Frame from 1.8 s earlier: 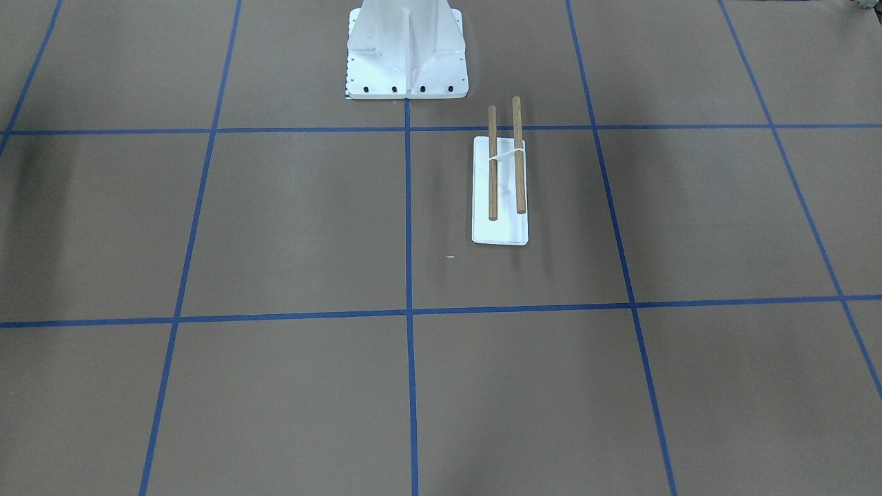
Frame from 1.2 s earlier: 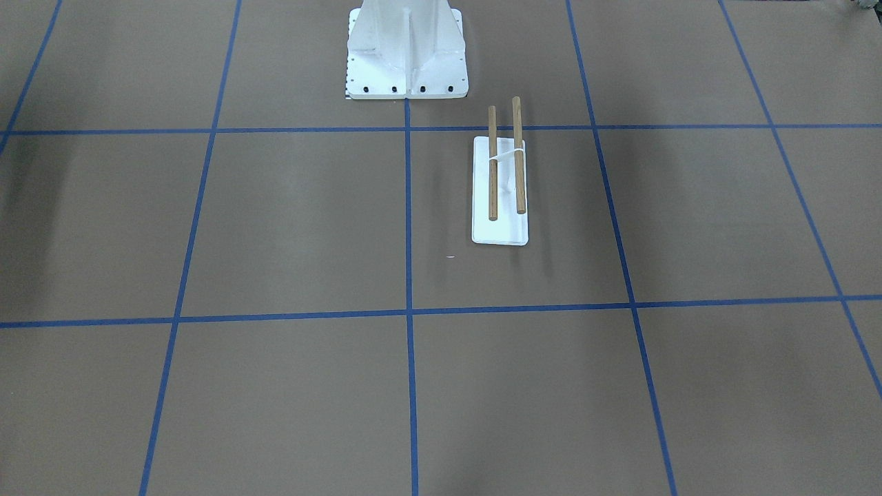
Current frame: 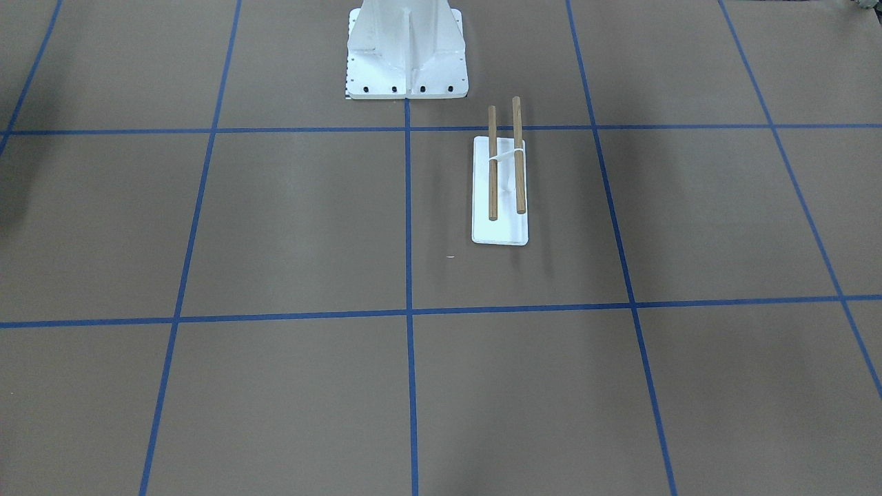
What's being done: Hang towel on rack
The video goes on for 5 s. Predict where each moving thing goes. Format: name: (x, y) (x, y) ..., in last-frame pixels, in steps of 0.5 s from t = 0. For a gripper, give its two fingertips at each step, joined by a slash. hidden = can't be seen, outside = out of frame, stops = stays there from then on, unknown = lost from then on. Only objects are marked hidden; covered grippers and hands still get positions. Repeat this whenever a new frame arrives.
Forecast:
blue towel: hidden hidden hidden hidden (37, 325) (121, 307) (257, 279) (393, 250) (436, 237) (449, 231) (457, 228)
robot's left gripper: outside outside outside outside outside outside outside/(846, 230) (737, 251)/(699, 247) (613, 219)/(591, 238) (549, 204)/(539, 231) (522, 193)/(516, 223)
robot's right gripper: outside outside outside outside outside (121, 331)/(117, 332) (275, 289)/(271, 289) (391, 250)/(388, 250) (433, 230)/(429, 230) (451, 224)/(447, 224) (457, 219)/(453, 220)

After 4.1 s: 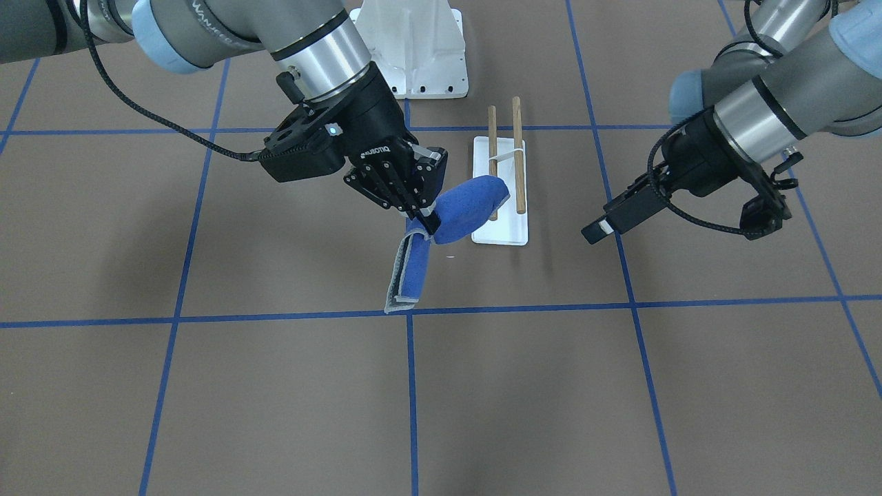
robot's left gripper: (599, 213)/(580, 236) (540, 202)/(532, 230) (520, 193)/(515, 223) (519, 193)/(514, 224) (519, 193)/(514, 223) (519, 192)/(513, 223) (516, 189)/(512, 221) (513, 194)/(512, 224) (506, 205)/(506, 219) (504, 207)/(504, 207) (503, 203)/(503, 203)
robot's right gripper: (438, 228)/(434, 229) (453, 222)/(449, 223) (457, 219)/(453, 220) (459, 219)/(455, 219) (457, 220)/(453, 221) (453, 224)/(449, 225) (453, 226)/(449, 227) (455, 223)/(451, 224) (453, 224)/(449, 225) (437, 234)/(432, 234) (410, 230)/(371, 230)

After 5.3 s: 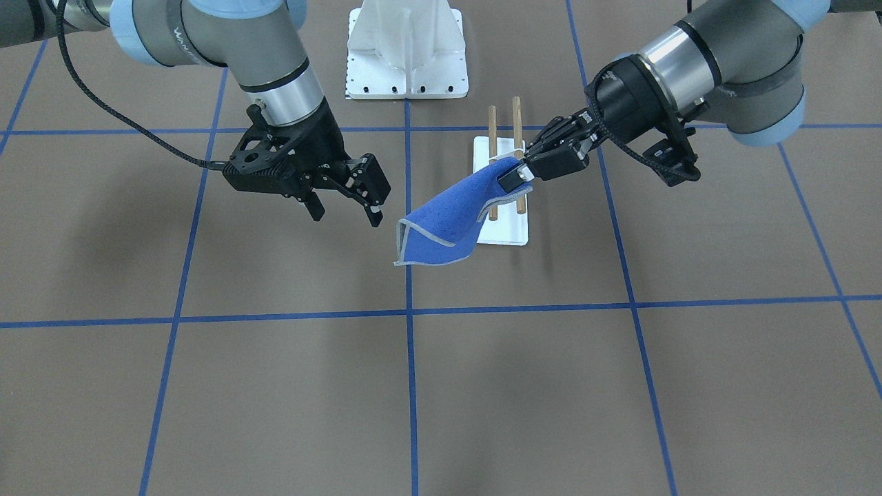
blue towel: (455, 218) (463, 164) (463, 146) (459, 148) (462, 156) (469, 165) (475, 175) (495, 170) (507, 170) (513, 174) (516, 183)
robot's left gripper: (500, 188)/(500, 189) (494, 141)/(494, 141) (486, 108)/(486, 108) (444, 121)/(444, 120) (436, 120)/(436, 120) (472, 150)/(472, 150) (504, 160)/(504, 159) (532, 153)/(532, 153) (544, 157)/(544, 157) (557, 168)/(557, 168) (564, 183)/(564, 183)
robot's right gripper: (378, 223)/(324, 219) (315, 227)/(257, 227) (232, 241)/(170, 250) (204, 246)/(140, 256) (199, 248)/(134, 258) (175, 252)/(108, 262) stops

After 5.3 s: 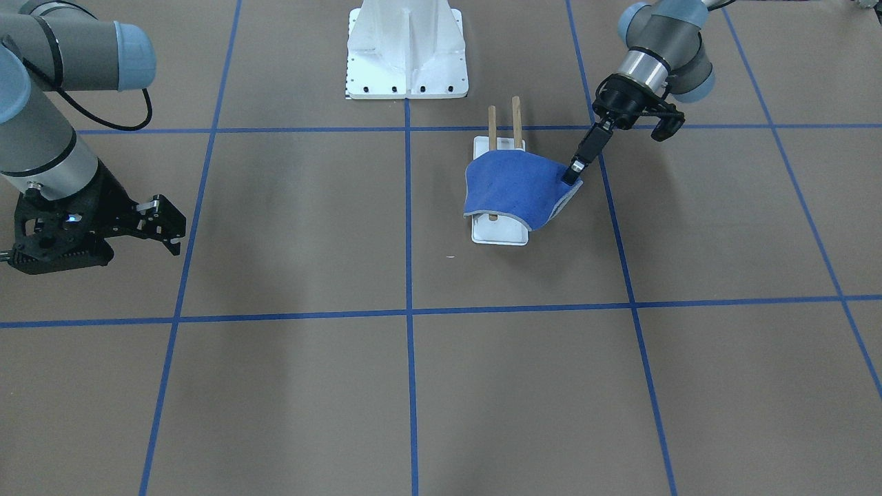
robot's left gripper: (564, 187)/(565, 186) (576, 192)/(564, 185) (628, 220)/(591, 214) (728, 244)/(674, 240) (850, 244)/(783, 239) outside/(865, 197) outside outside stops
robot's right gripper: (176, 252)/(109, 262) (174, 253)/(107, 263) (163, 258)/(95, 267) (162, 259)/(93, 268) (141, 265)/(71, 274) (33, 300)/outside outside outside outside outside outside

